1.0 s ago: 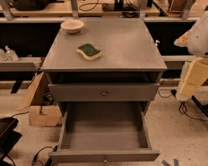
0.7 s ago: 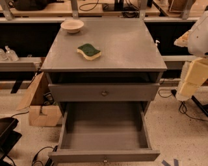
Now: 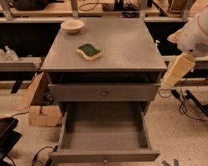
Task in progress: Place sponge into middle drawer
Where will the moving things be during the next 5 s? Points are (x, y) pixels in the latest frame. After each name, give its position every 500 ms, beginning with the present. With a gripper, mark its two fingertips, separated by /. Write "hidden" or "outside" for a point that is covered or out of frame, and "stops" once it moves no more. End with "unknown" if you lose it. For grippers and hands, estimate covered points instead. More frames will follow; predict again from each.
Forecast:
green and yellow sponge: (89, 52) (89, 52) (89, 52) (89, 52) (89, 52) (89, 52) (89, 52) (88, 52) (87, 51) (86, 51) (86, 55)
robot gripper: (164, 87)/(168, 39) (144, 72)/(157, 31) (131, 64)/(149, 26) (119, 59)/(140, 24) (104, 59)/(124, 29) (93, 59)/(111, 32) (86, 60)/(104, 36) (84, 60)/(97, 42) (84, 57)/(91, 46) (84, 58)/(91, 46) (85, 63)/(91, 49)

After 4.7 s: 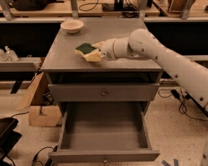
green and yellow sponge: (87, 51) (86, 58) (86, 65) (86, 74) (90, 91) (94, 107) (100, 116) (106, 122) (107, 124) (104, 126) (101, 128)
robot gripper: (85, 58)/(92, 46) (86, 66)/(91, 51) (86, 74)/(89, 57) (87, 84)/(89, 66) (91, 100)/(93, 83) (95, 117)/(96, 100) (101, 125)/(101, 110) (107, 130)/(107, 116) (107, 132)/(108, 118) (105, 133)/(106, 120) (101, 135)/(103, 123)

